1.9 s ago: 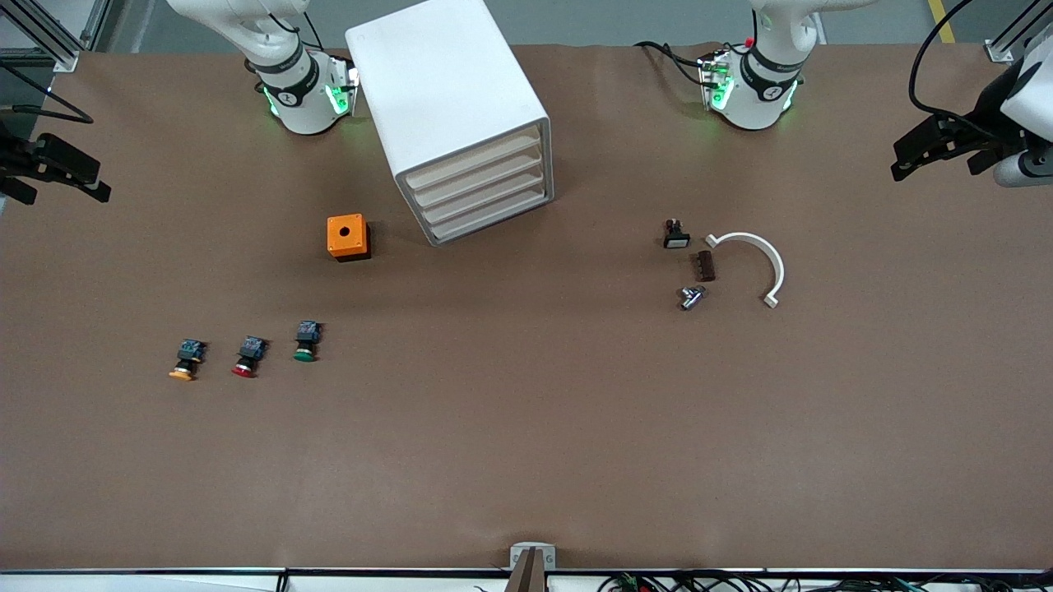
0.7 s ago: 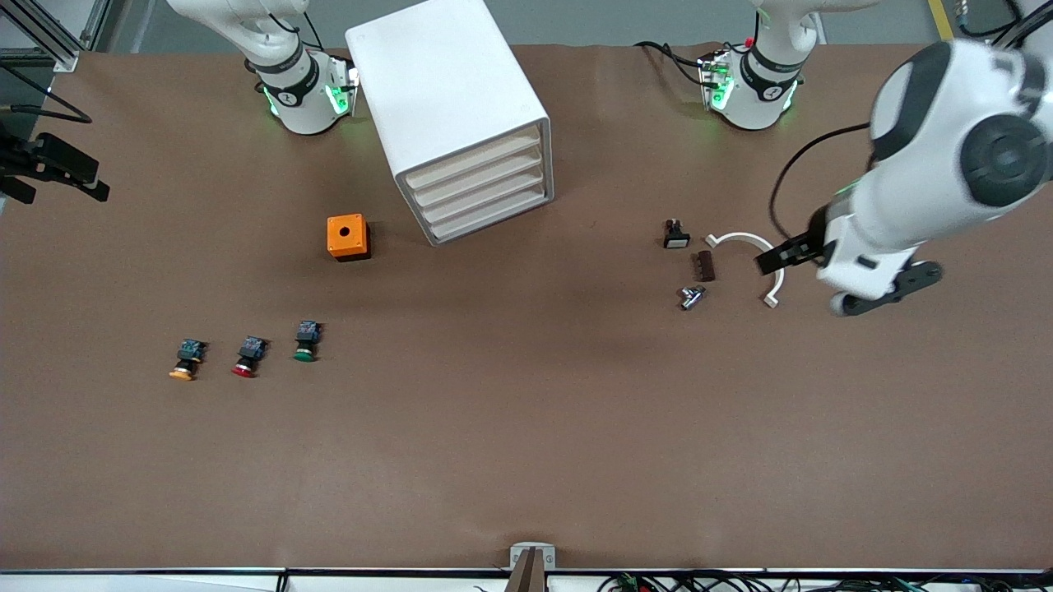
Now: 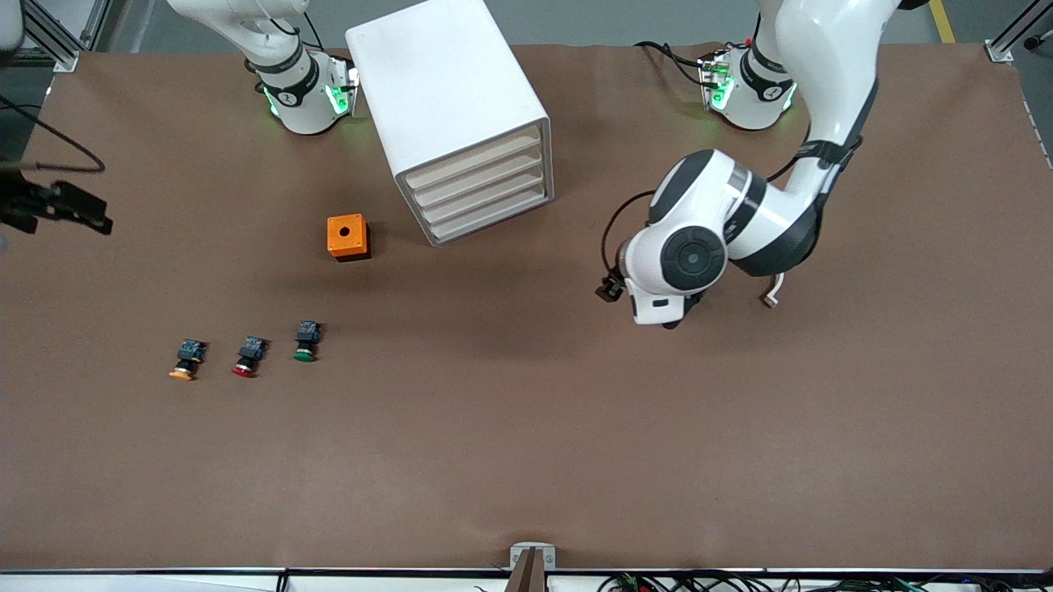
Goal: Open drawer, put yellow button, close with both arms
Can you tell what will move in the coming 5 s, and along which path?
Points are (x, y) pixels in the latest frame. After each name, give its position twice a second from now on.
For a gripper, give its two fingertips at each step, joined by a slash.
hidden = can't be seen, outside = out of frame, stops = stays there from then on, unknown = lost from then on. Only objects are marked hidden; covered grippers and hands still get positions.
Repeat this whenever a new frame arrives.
yellow push button: (188, 360) (188, 360) (188, 360) (188, 360) (188, 360) (187, 359) (186, 357) (220, 320) (311, 283) (415, 244) (479, 214)
white drawer: (449, 100) (449, 100) (449, 100) (449, 100) (449, 100) (458, 119) (477, 163) (480, 172) stops
robot's left gripper: (605, 278)/(634, 237) (555, 254)/(564, 206) (515, 222)/(511, 181) (500, 171)/(494, 150) (494, 157)/(490, 143) (493, 155)/(492, 151) (521, 207)/(520, 202) (528, 250)/(524, 226) (577, 311)/(574, 268) (635, 354)/(637, 303) (672, 375)/(670, 321)
robot's right gripper: (39, 230)/(108, 232) (52, 297)/(109, 303) (108, 325)/(155, 331) (142, 342)/(185, 348) (155, 348)/(197, 354) (175, 352)/(211, 357) (183, 348)/(201, 350) (168, 309)/(187, 318) (318, 267)/(333, 283) (433, 228)/(443, 248) (494, 200)/(501, 219)

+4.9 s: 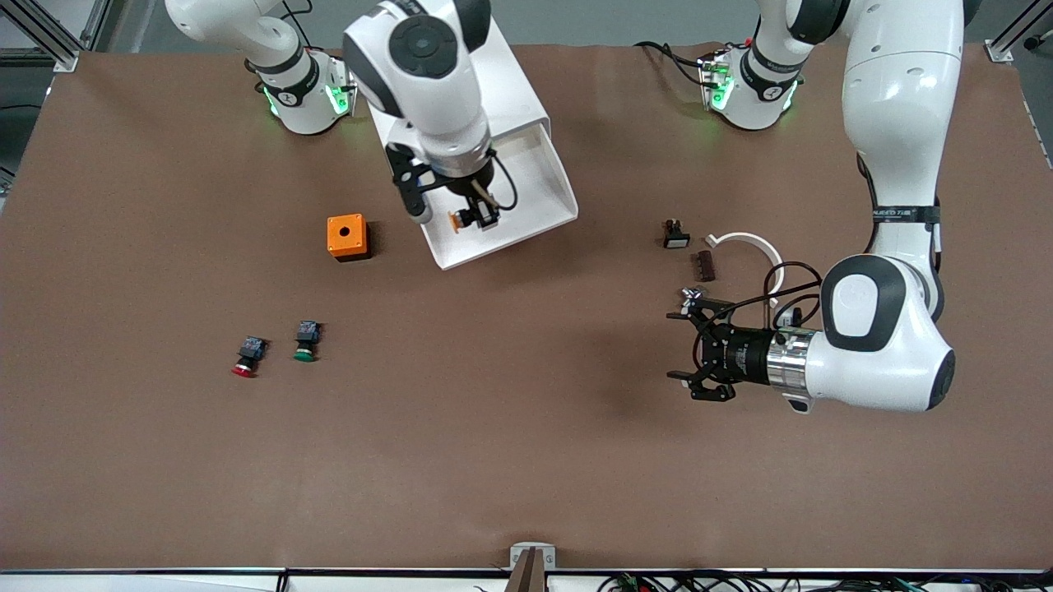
yellow push button: (472, 215) (495, 212) (494, 215) (493, 219) (492, 220) (490, 218) (478, 187) hidden (466, 158) stops
white drawer: (482, 178) (482, 178) (482, 178) (482, 178) (482, 178) (481, 175) (468, 142) (455, 113) (450, 102) stops
robot's left gripper: (670, 370)/(668, 317) (670, 375)/(672, 321) (640, 363)/(658, 314) (584, 332)/(615, 292) (523, 271)/(563, 241) (505, 256)/(548, 233) (487, 220)/(532, 202) (473, 182)/(516, 164) (484, 197)/(526, 176) (626, 302)/(667, 267) (757, 293)/(805, 259)
robot's right gripper: (480, 205)/(488, 224) (501, 202)/(508, 220) (493, 197)/(506, 234) (382, 212)/(420, 251) (201, 244)/(260, 257) (88, 248)/(151, 249) (80, 247)/(144, 248) (74, 248)/(139, 248) (65, 245)/(132, 246) (38, 223)/(110, 223) (39, 218)/(110, 220)

